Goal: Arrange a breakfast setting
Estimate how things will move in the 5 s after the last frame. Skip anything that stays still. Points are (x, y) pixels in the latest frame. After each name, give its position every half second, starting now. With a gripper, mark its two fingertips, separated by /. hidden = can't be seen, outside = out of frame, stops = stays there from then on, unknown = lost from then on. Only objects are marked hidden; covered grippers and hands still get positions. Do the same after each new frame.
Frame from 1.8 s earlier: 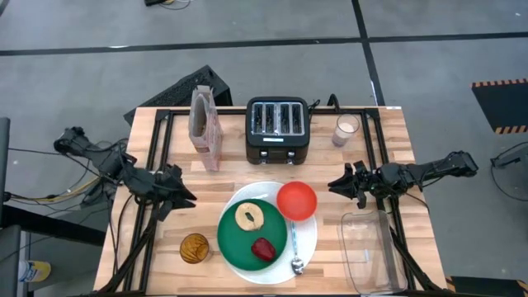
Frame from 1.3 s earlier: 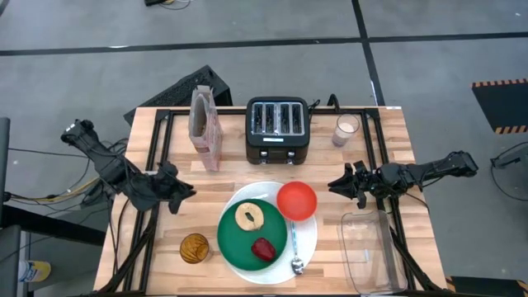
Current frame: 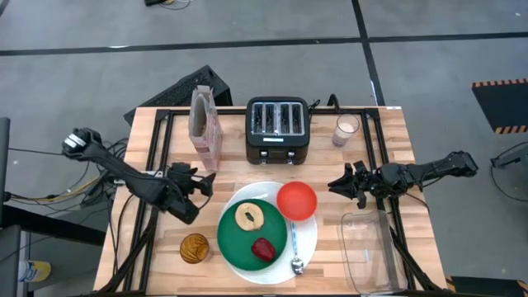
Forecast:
pink cereal bag: (206, 129) (206, 129) (207, 128) (207, 127) (207, 127) (206, 127) (207, 126) (210, 126) (212, 120) (212, 114) (210, 112)
robot's left gripper: (199, 168)/(215, 173) (203, 161)/(222, 166) (205, 161)/(223, 164) (202, 155)/(220, 159) (199, 148)/(218, 150) (198, 144)/(217, 145) (205, 147)/(219, 147) (209, 147)/(219, 147) (208, 146)/(217, 146) (204, 141)/(214, 143) (199, 138)/(209, 142)

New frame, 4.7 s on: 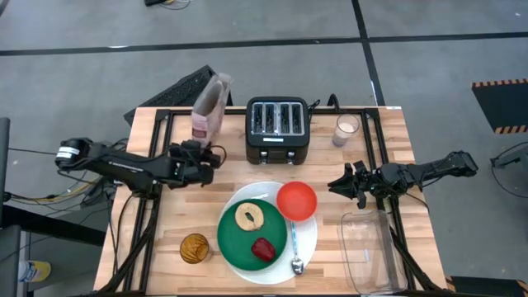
pink cereal bag: (211, 112) (209, 111) (200, 112) (201, 115) (201, 118) (198, 123) (207, 137) (224, 149) (230, 158) (237, 166) (242, 172)
robot's left gripper: (200, 139)/(210, 142) (198, 137)/(207, 141) (192, 133)/(201, 138) (194, 136)/(201, 142) (196, 135)/(202, 143) (192, 135)/(195, 146) (195, 142)/(196, 155) (199, 151)/(200, 163) (207, 148)/(208, 160) (210, 151)/(209, 163) (217, 153)/(215, 164)

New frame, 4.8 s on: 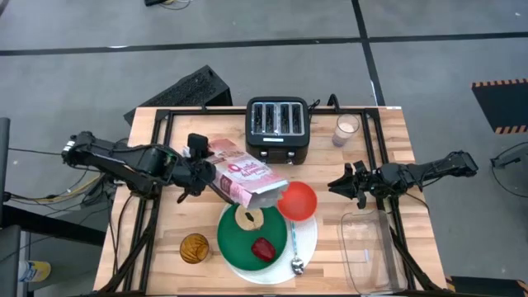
pink cereal bag: (241, 172) (244, 173) (247, 175) (249, 175) (250, 174) (253, 174) (254, 178) (254, 180) (252, 179) (255, 177) (258, 175)
robot's left gripper: (213, 153)/(212, 164) (223, 156)/(222, 167) (233, 157)/(230, 166) (233, 153)/(231, 163) (236, 152)/(233, 161) (237, 153)/(235, 162) (237, 160)/(234, 166) (238, 165)/(234, 170) (238, 161)/(234, 166) (240, 155)/(236, 160) (244, 157)/(240, 161)

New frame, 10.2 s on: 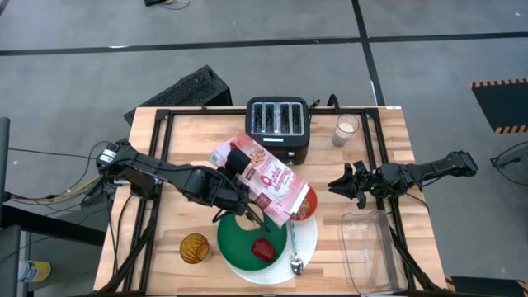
robot's left gripper: (242, 160)/(239, 165) (238, 158)/(235, 165) (232, 156)/(231, 163) (238, 159)/(235, 164) (242, 159)/(238, 164) stops

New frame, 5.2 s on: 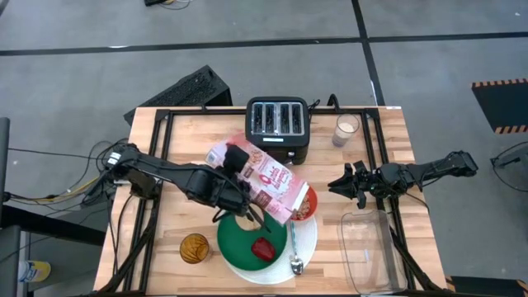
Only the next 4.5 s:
pink cereal bag: (257, 176) (251, 170) (238, 136) (206, 110) (195, 111) (188, 120) (190, 124) (192, 127) (195, 129) (195, 130)
robot's left gripper: (240, 159)/(236, 165) (230, 160)/(229, 166) (205, 138)/(208, 144) (185, 128)/(190, 132) (183, 136)/(188, 138) (186, 144)/(191, 146) (188, 147)/(192, 149) (188, 148)/(199, 152) (189, 146)/(202, 153) (188, 151)/(198, 160)

